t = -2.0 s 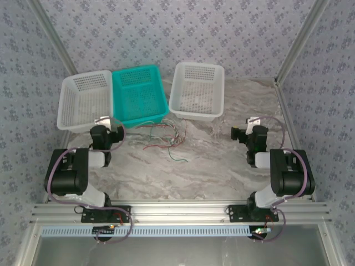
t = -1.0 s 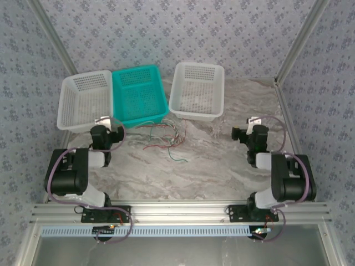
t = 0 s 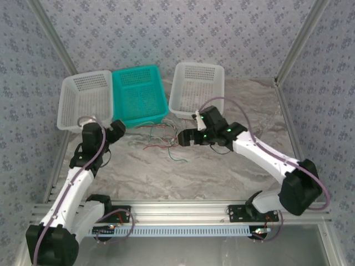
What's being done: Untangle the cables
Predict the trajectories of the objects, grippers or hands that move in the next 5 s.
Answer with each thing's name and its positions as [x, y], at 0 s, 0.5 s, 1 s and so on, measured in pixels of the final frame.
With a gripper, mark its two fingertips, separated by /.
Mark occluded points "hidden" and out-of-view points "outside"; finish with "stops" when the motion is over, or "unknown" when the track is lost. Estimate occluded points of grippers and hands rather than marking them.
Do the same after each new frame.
green cable: [171, 144] [171, 144] [175, 146] [181, 146] [184, 146] [189, 145] [193, 143] [203, 134] [214, 118] [212, 93] [209, 75]
green cable: [160, 131] [160, 131] [162, 132] [166, 135] [164, 138] [156, 143] [157, 145] [152, 149] [145, 157] [148, 156] [151, 155]
thin red cable: [175, 134] [175, 134] [177, 135] [180, 138] [177, 139] [168, 141] [166, 141] [155, 146] [144, 155] [146, 155] [148, 154]
thick red cable: [163, 136] [163, 136] [164, 139] [166, 145] [166, 147] [163, 151] [171, 151] [168, 157] [157, 164] [159, 164] [160, 163]
white cable: [165, 132] [165, 132] [167, 134] [172, 137] [172, 139] [169, 141] [171, 144] [162, 148] [152, 150] [155, 150] [158, 150]
robot's left gripper: [105, 134]/[119, 124] [137, 144]/[152, 137] [139, 142]/[155, 136] [165, 138]/[175, 136] [168, 142]/[172, 141] [162, 137]/[162, 137] [137, 133]/[137, 133] [123, 137]/[123, 137] [123, 139]/[123, 139] [126, 138]/[126, 138] [133, 130]/[133, 130]
robot's right gripper: [181, 139]/[198, 138] [164, 150]/[179, 148] [172, 155]/[173, 155] [182, 154]/[182, 154] [183, 154]/[183, 154] [189, 152]/[189, 152] [207, 145]/[207, 145] [224, 140]/[225, 140] [228, 135]/[228, 135] [230, 103]/[230, 104] [217, 85]/[218, 85]

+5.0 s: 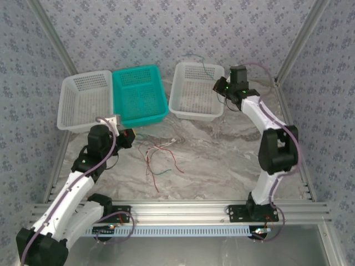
green cable: [209, 75] [195, 91] stops
green cable: [151, 155] [154, 150] [158, 146] [158, 143] [158, 139] [157, 134] [169, 128] [197, 120] [179, 120] [174, 130] [167, 132]
thin red cable: [148, 154] [153, 151] [157, 147] [158, 144] [161, 142] [164, 139] [171, 135] [182, 131] [175, 135] [170, 139] [166, 144]
thick red cable: [160, 163] [163, 160] [165, 156] [165, 154] [167, 150] [171, 145] [180, 142] [196, 141] [190, 142] [185, 147] [183, 148]
white cable: [158, 150] [163, 146] [164, 145] [161, 143] [162, 141] [166, 140] [173, 138] [185, 136] [179, 137] [174, 142] [172, 147]
robot's left gripper: [133, 130]/[133, 130] [140, 127]/[141, 127] [149, 123]/[149, 123] [151, 119]/[152, 119] [149, 119]/[149, 119] [132, 122]/[132, 122] [130, 125]/[130, 125] [120, 120]/[121, 120] [156, 118]/[166, 118] [158, 114]/[167, 113] [158, 112]/[158, 112]
robot's right gripper: [217, 85]/[217, 85] [202, 87]/[210, 92] [199, 81]/[209, 82] [169, 139]/[181, 133] [163, 146]/[168, 143] [168, 140]/[169, 139] [177, 134]/[177, 134] [203, 138]/[203, 138] [188, 138]/[189, 138] [182, 145]/[182, 144] [181, 145]/[181, 144]

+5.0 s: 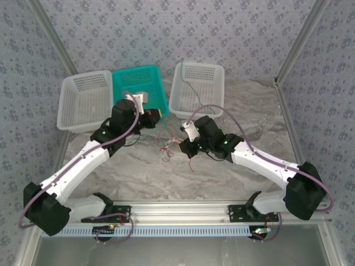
green cable: [167, 132] [169, 132] [172, 132] [174, 132] [162, 133] [130, 144] [134, 141] [139, 139] [143, 137] [148, 134] [151, 132]
thin red cable: [166, 144] [168, 140] [169, 136] [171, 134] [163, 140] [127, 156] [135, 154] [143, 152] [151, 150] [166, 147] [180, 143]
thick red cable: [183, 148] [184, 145] [186, 142] [187, 140] [197, 144] [222, 163] [220, 165] [218, 166] stops
white cable: [172, 147] [173, 144] [174, 142] [175, 139] [183, 140] [205, 151] stops
robot's left gripper: [159, 112]/[160, 112] [145, 115]/[146, 115] [142, 117]/[142, 117] [140, 119]/[141, 118] [137, 122]/[138, 122] [110, 115]/[110, 115] [119, 115]/[120, 115] [122, 117]/[122, 116] [120, 117]/[120, 117] [111, 122]/[111, 122] [109, 122]/[109, 121]
robot's right gripper: [180, 146]/[181, 145] [183, 133]/[183, 133] [186, 132]/[187, 132] [188, 130]/[189, 130] [192, 133]/[192, 132] [218, 151]/[219, 151] [196, 141]/[211, 139] [165, 140]/[177, 136] [141, 141]/[148, 139] [159, 142]/[159, 142] [191, 140]/[191, 140]

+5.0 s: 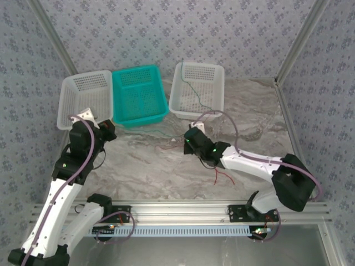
green cable: [151, 132] [149, 138] [149, 113] [165, 78] [189, 68] [196, 88] [191, 94] stops
thin red cable: [177, 144] [210, 133] [214, 134] [215, 136] [216, 137] [217, 138] [216, 141] [209, 142] [203, 142] [202, 140] [188, 129]
robot's left gripper: [109, 122]/[109, 121] [111, 120]/[112, 120] [111, 90]/[111, 90] [113, 59]/[114, 59] [158, 31]/[159, 31] [176, 54]/[186, 54] [160, 48]/[179, 51] [159, 87]/[176, 94] [186, 123]/[196, 139] [193, 124]/[198, 134] [178, 107]/[178, 107]
robot's right gripper: [189, 141]/[190, 141] [222, 135]/[222, 135] [224, 134]/[224, 135] [225, 136]/[225, 136] [225, 139]/[226, 139] [226, 142]/[226, 143] [226, 143]/[227, 143] [216, 138]/[217, 138] [203, 131]/[203, 131] [196, 133]/[197, 133] [201, 133]/[202, 133]

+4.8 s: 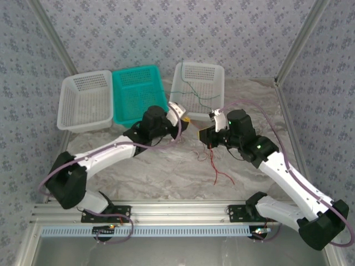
thin red cable: [199, 140] [165, 106] [151, 98] [145, 98] [140, 98] stops
thick red cable: [217, 167] [217, 167] [217, 167] [217, 167] [217, 167] [217, 167] [217, 167] [217, 166] [213, 157] [206, 141] [202, 131]
white cable: [202, 151] [202, 151] [202, 151] [202, 151] [202, 151] [202, 151] [202, 151] [203, 150] [204, 142] [204, 124] [202, 114]
robot's left gripper: [189, 120]/[189, 120] [164, 86]/[164, 86] [129, 59]/[129, 59] [129, 67]/[129, 67] [123, 79]/[131, 78] [148, 84]/[156, 86] [188, 135]/[193, 140] [186, 141]/[192, 147] [181, 137]/[191, 146] [186, 136]/[195, 140] [196, 138]/[200, 137]
robot's right gripper: [198, 133]/[199, 133] [203, 138]/[205, 137] [202, 138]/[207, 137] [203, 138]/[208, 137] [204, 139]/[210, 138] [216, 139]/[223, 140] [212, 166]/[222, 167] [211, 163]/[216, 163] [210, 153]/[211, 153] [205, 136]/[205, 136] [201, 126]/[201, 126]

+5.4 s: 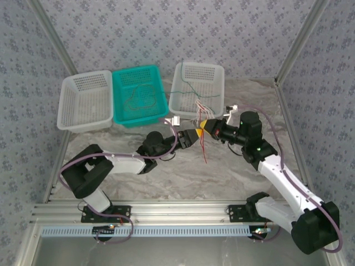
thick red cable: [202, 132] [199, 131] [196, 131] [192, 136] [190, 137] [192, 137] [193, 138] [195, 139] [199, 141] [199, 144] [190, 148]
white cable: [202, 112] [198, 119] [193, 127] [186, 134] [187, 129] [187, 129] [186, 130] [185, 131] [189, 136] [190, 143] [185, 152]
robot's left gripper: [199, 132]/[202, 131] [204, 130]/[205, 130] [179, 127]/[179, 127] [157, 139]/[157, 139] [146, 132]/[158, 136] [173, 130]/[183, 141] [188, 131]/[192, 138] [183, 128]/[183, 128] [163, 124]/[164, 124] [165, 118]/[177, 130] [186, 132]/[191, 141]
robot's right gripper: [201, 124]/[201, 125] [201, 124]/[201, 125] [215, 129]/[215, 129] [214, 134]/[215, 134] [206, 132]/[207, 131] [197, 140]/[197, 139] [195, 141]/[196, 141] [198, 135]/[199, 135] [217, 130]/[218, 130] [203, 139]/[203, 139] [195, 144]/[196, 144]

